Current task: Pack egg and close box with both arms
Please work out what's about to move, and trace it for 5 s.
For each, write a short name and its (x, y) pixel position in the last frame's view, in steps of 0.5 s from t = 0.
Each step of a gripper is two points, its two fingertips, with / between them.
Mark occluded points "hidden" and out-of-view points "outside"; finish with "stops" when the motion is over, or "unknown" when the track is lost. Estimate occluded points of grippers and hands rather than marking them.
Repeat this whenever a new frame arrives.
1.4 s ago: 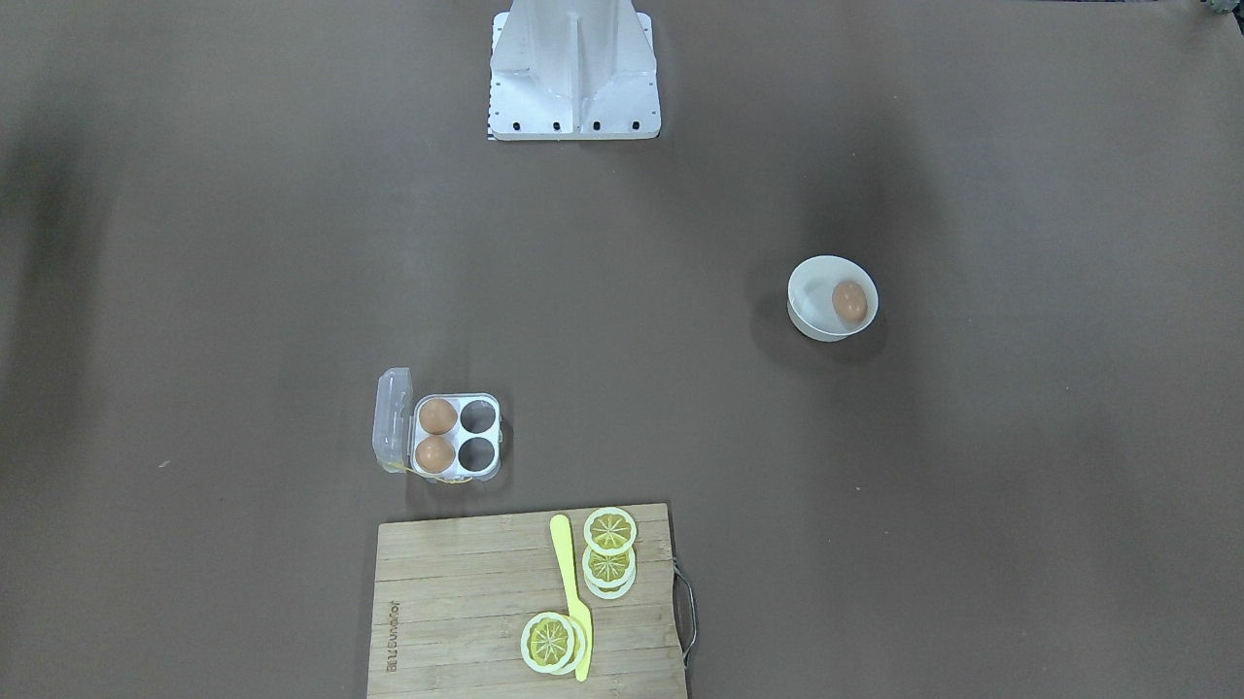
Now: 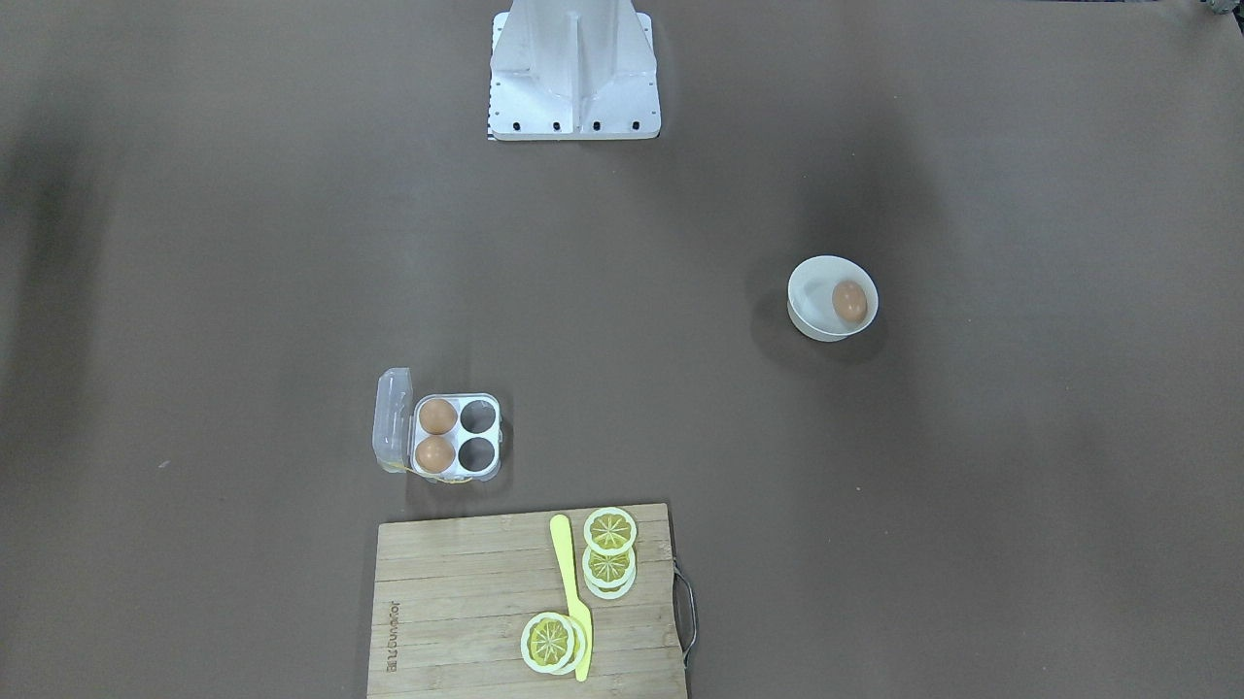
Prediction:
robot's left gripper: outside outside outside outside (1191, 223)/(1119, 222) (977, 255)/(909, 262) (885, 283)/(842, 287) (874, 294)/(832, 298) (868, 300)/(827, 303) stops

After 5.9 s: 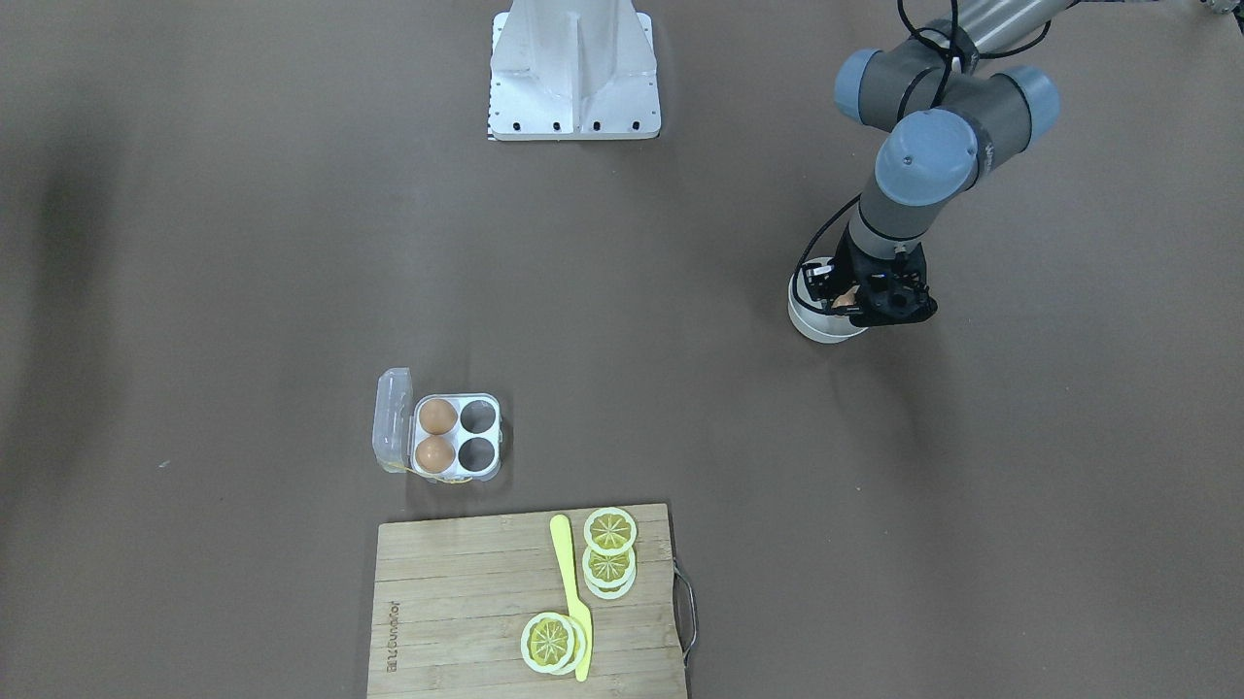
brown egg: (848, 299) (783, 292) (706, 329) (625, 370) (536, 377) (497, 386) (481, 396) (474, 401) (467, 406) (471, 410) (474, 414)
robot's left gripper: (855, 303)/(825, 305) (804, 292)/(772, 290) (713, 334)/(679, 323) (642, 380)/(609, 363) (538, 383)/(508, 364) (499, 392)/(468, 375) (494, 402)/(464, 385) (488, 404)/(458, 387) (481, 411)/(451, 395) (483, 417)/(452, 400) (492, 418)/(435, 388)

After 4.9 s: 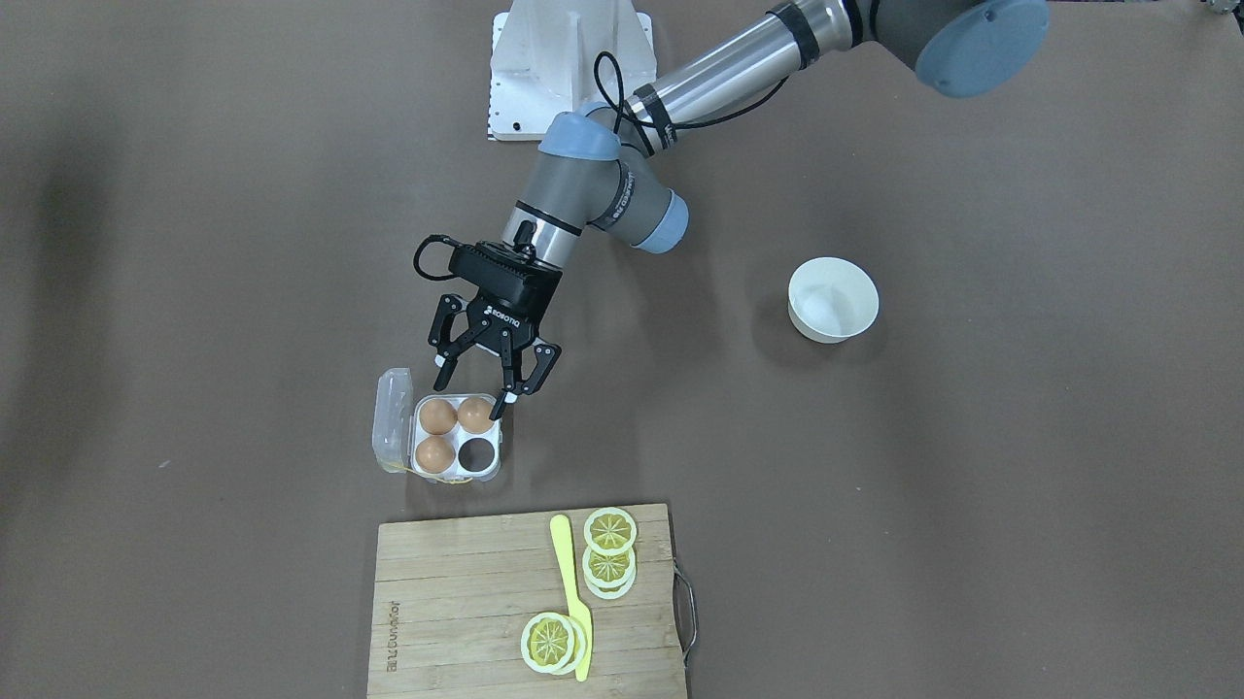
robot's left gripper: (485, 418)/(442, 395) (499, 439)/(428, 401) (640, 446)/(571, 414) (904, 398)/(833, 382) (1070, 348)/(1028, 343) (1198, 315)/(1141, 307) outside/(1204, 287) outside/(1215, 283) outside/(1226, 280) outside outside
robot's right gripper: outside outside outside (19, 342)/outside (226, 374)/(165, 379) (306, 395)/(291, 396) (374, 408)/(374, 408) (430, 403)/(430, 403) (341, 401)/(341, 401) (89, 414)/(46, 418) outside

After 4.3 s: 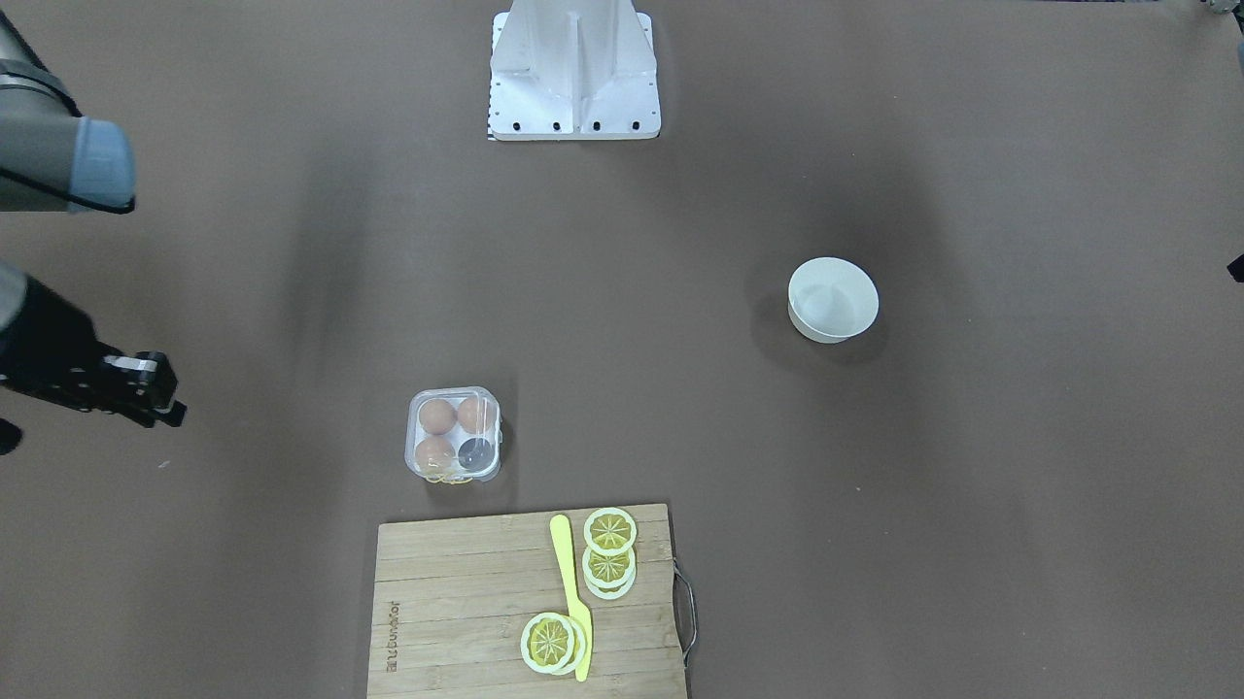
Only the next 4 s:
robot's left gripper: outside/(1236, 276) outside outside outside outside outside outside outside outside
robot's right gripper: (184, 417)/(162, 418) outside outside outside outside outside outside outside outside

